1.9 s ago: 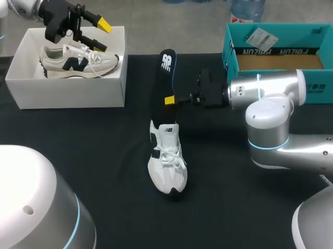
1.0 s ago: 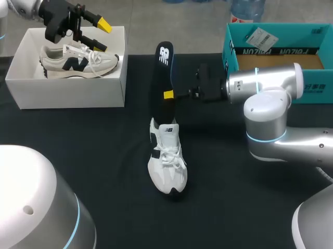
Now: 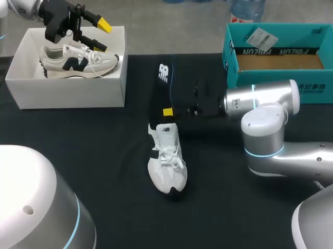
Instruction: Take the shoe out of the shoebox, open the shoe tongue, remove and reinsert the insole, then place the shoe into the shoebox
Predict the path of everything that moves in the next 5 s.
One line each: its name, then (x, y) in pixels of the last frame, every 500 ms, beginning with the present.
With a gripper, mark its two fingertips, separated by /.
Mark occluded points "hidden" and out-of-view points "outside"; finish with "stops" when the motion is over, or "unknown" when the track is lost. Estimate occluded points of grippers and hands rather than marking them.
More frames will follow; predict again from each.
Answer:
black insole: (161, 101) (161, 105) (163, 103) (162, 108) (162, 113) (163, 119) (163, 124) (164, 126) (163, 127) (164, 134) (165, 141)
robot's right gripper: (164, 113)/(164, 113) (163, 117)/(163, 117) (162, 108)/(165, 107) (163, 108)/(163, 107) (162, 118)/(163, 118) (163, 106)/(164, 105) (161, 112)/(161, 112) (158, 114)/(159, 114) (160, 106)/(161, 105) (160, 115)/(160, 115) (160, 124)/(160, 124)

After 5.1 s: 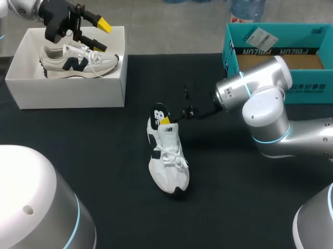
black insole: (165, 142) (165, 142) (165, 148) stops
robot's right gripper: (160, 125)/(161, 125) (160, 115)/(161, 115) (159, 125)/(160, 125) (160, 129)/(160, 129) (158, 121)/(160, 120) (158, 125)/(159, 125) (156, 119)/(162, 119) (154, 112)/(165, 112) (160, 107)/(170, 109) (168, 107)/(169, 107) (167, 107)/(167, 107)

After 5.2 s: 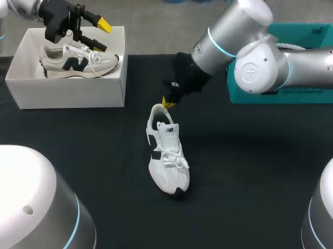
robot's right gripper: (164, 106)/(164, 106) (164, 108)/(164, 108) (163, 109)/(163, 109) (163, 121)/(163, 121) (161, 131)/(161, 131) (161, 137)/(161, 137) (164, 122)/(164, 122) (163, 127)/(163, 127) (159, 128)/(159, 128) (164, 139)/(164, 139) (163, 136)/(163, 136)

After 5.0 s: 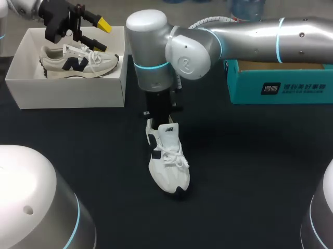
robot's right gripper: (163, 136)/(163, 136) (165, 130)/(165, 130) (162, 135)/(164, 134) (153, 138)/(174, 134) (151, 138)/(178, 135) (152, 139)/(179, 135) (147, 136)/(175, 132) (155, 141)/(168, 139) (170, 137)/(170, 137) (167, 134)/(167, 134) (164, 122)/(164, 122)

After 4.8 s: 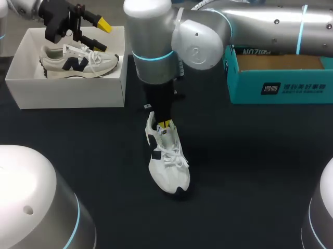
black insole: (166, 152) (166, 152) (166, 152) (166, 152) (166, 152) (166, 152) (166, 152) (166, 152) (166, 151) (169, 145) (173, 135)
white sneaker: (167, 151) (167, 151) (167, 151) (167, 151) (167, 151) (167, 151) (167, 151) (167, 151) (167, 151) (169, 145) (174, 134)
robot's right gripper: (164, 127)/(164, 127) (163, 119)/(163, 119) (165, 116)/(165, 116) (165, 110)/(165, 110) (161, 111)/(161, 111) (161, 107)/(160, 102) (161, 115)/(156, 99) (161, 119)/(156, 103) (159, 119)/(155, 108) (158, 116)/(157, 114) (162, 99)/(161, 96)

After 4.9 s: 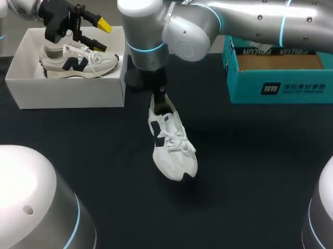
black insole: (171, 140) (181, 116) (184, 99) (190, 98) (219, 90) (251, 80) (273, 74) (276, 73) (298, 69) (319, 65) hidden
white sneaker: (172, 139) (182, 115) (186, 98) (192, 97) (221, 88) (252, 79) (275, 72) (277, 71) (299, 66) (320, 62) (327, 59)
robot's right gripper: (160, 104)/(159, 101) (166, 77)/(165, 74) (166, 55)/(165, 52) (168, 56)/(167, 53) (194, 48)/(192, 45) (233, 41)/(231, 38) (254, 33)/(252, 30) (255, 33)/(253, 30) (277, 30)/(275, 27) (301, 31)/(300, 29) (309, 29)/(308, 27)

